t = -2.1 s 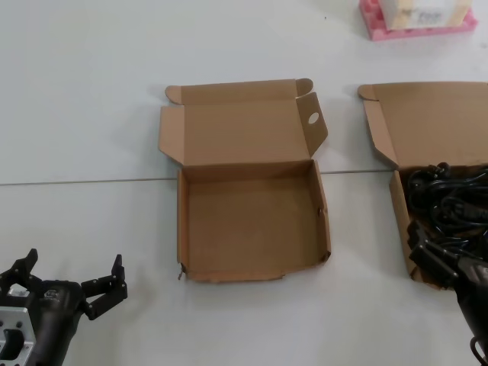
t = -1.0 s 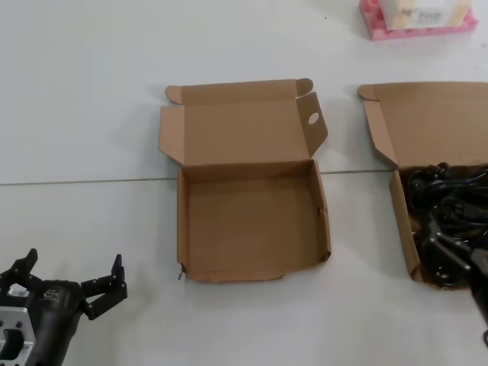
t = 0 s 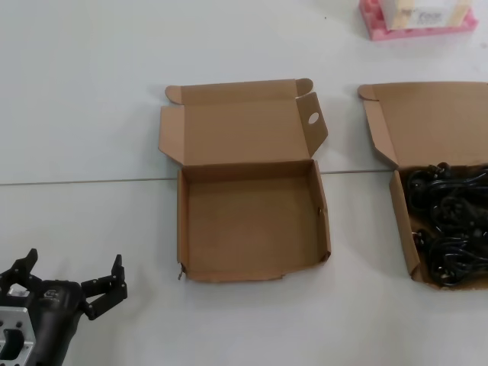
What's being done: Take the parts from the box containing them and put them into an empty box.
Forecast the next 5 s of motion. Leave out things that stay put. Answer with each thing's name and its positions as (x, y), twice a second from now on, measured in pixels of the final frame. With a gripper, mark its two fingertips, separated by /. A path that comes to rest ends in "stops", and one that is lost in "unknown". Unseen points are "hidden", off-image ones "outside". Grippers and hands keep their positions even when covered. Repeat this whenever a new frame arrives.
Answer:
right gripper: (467, 207)/(486, 217) (476, 211)/(486, 217) (462, 204)/(486, 206) (462, 202)/(486, 201) (462, 200)/(486, 197) (470, 197)/(486, 195) outside outside outside outside outside

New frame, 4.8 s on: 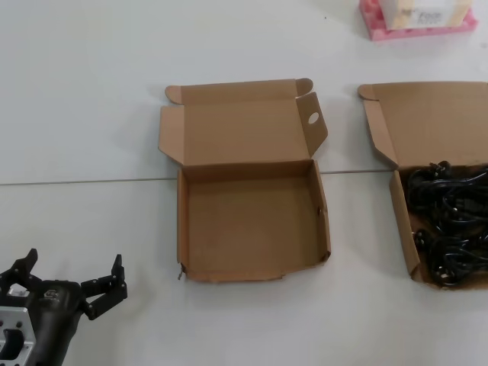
bundled black power cord: (476, 212) (476, 212) (476, 212) (476, 212) (476, 212) (476, 212) (476, 212) (475, 209) (475, 208) (477, 202) (479, 193)
right gripper: outside outside outside outside outside (467, 237)/(486, 203) (464, 234)/(486, 200) (471, 223)/(486, 202) (476, 216)/(486, 204) (477, 205)/(486, 195) (477, 190)/(486, 181)

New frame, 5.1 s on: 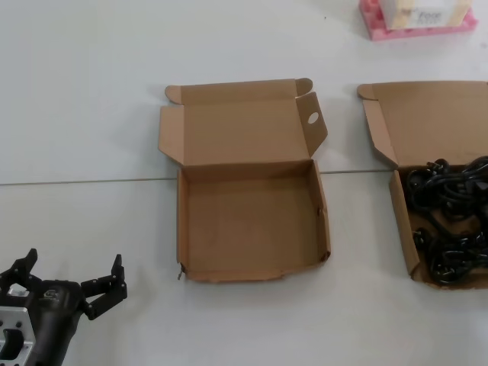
bundled black power cord: (479, 191) (483, 191) (480, 191) (357, 211) (316, 220) (276, 229) (243, 236) stops
right gripper: (477, 187)/(486, 178) (485, 188)/(486, 179) (480, 188)/(486, 179) (340, 203)/(351, 192) (297, 212)/(310, 196) (253, 221)/(270, 200) (216, 233)/(239, 201) (235, 240)/(280, 186) (278, 245)/(342, 184) (314, 228)/(390, 199) (354, 225)/(430, 219)

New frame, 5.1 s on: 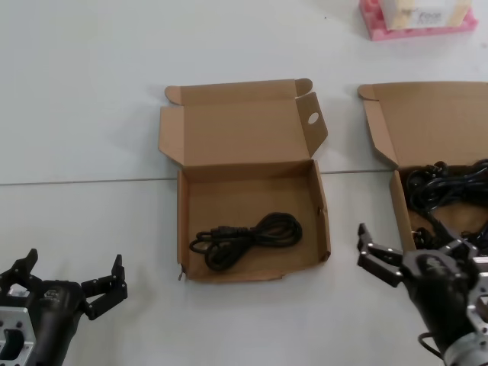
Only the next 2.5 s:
right gripper: (362, 224)/(438, 223) (406, 223)/(483, 236) (411, 222)/(486, 237) stops

